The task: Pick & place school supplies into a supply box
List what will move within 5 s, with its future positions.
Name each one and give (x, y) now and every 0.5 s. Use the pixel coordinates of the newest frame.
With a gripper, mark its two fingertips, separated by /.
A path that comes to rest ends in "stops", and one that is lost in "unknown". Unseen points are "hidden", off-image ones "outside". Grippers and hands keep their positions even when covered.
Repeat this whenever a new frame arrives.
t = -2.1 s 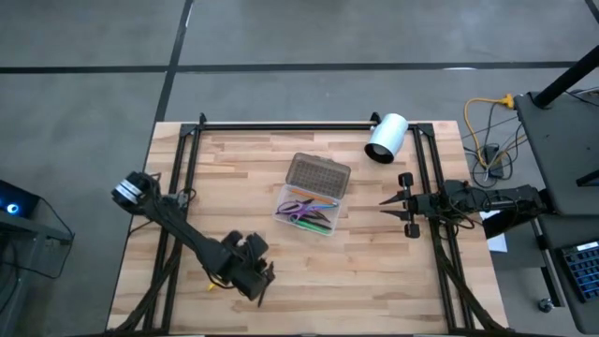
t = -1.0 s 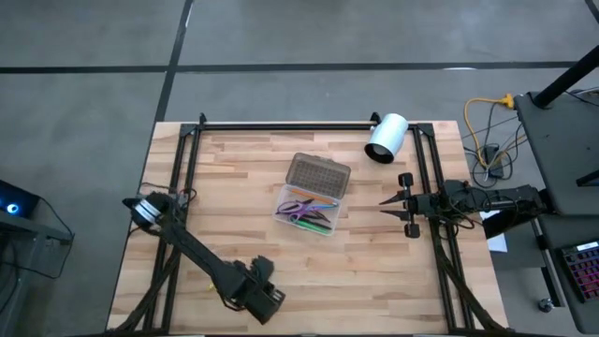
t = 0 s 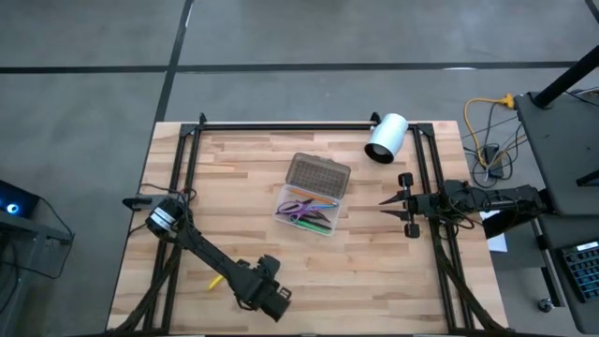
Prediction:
black pen: hidden hidden hidden (274, 272) hidden hidden hidden hidden (313, 220) stops
robot's left gripper: (264, 282)/(269, 286) (264, 283)/(269, 287) (267, 286)/(267, 286) (271, 271)/(271, 271) (281, 237)/(281, 237) (288, 222)/(288, 222) (298, 212)/(298, 212) (303, 208)/(303, 208) (304, 207)/(304, 209) stops

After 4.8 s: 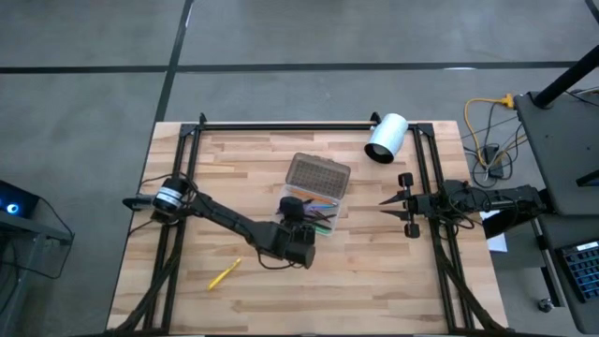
robot's left gripper: (304, 210)/(304, 212) (293, 217)/(294, 220) (273, 229)/(275, 232) (254, 253)/(257, 255) (240, 258)/(242, 260) (236, 263)/(238, 265) (234, 262)/(236, 264) (235, 264)/(237, 266) (236, 266)/(236, 266) (244, 260)/(244, 260) (256, 241)/(256, 241)

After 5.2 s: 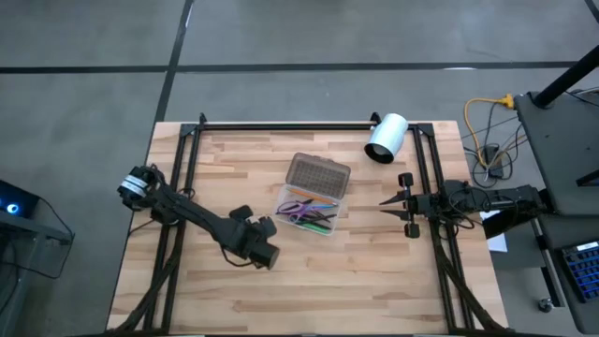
yellow pen: hidden hidden (293, 212) (303, 210) (304, 210) (307, 212) (310, 216) stops
robot's left gripper: (261, 234)/(261, 234) (290, 228)/(290, 228) (307, 213)/(307, 214) (316, 212)/(316, 212) (317, 210)/(317, 212) (317, 210)/(317, 212) (320, 209)/(320, 211) (321, 230)/(320, 233) (303, 225)/(302, 228) (270, 212)/(270, 215) (249, 204)/(249, 208)

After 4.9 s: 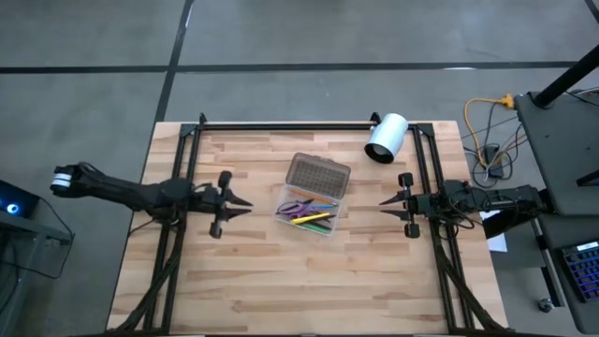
robot's left gripper: (252, 205)/(251, 208) (242, 201)/(242, 204) (233, 199)/(232, 202) (224, 198)/(223, 201) (226, 202)/(226, 206) (235, 210)/(234, 214) (236, 211)/(235, 215) (238, 214)/(238, 217) (241, 217)/(240, 220) stops

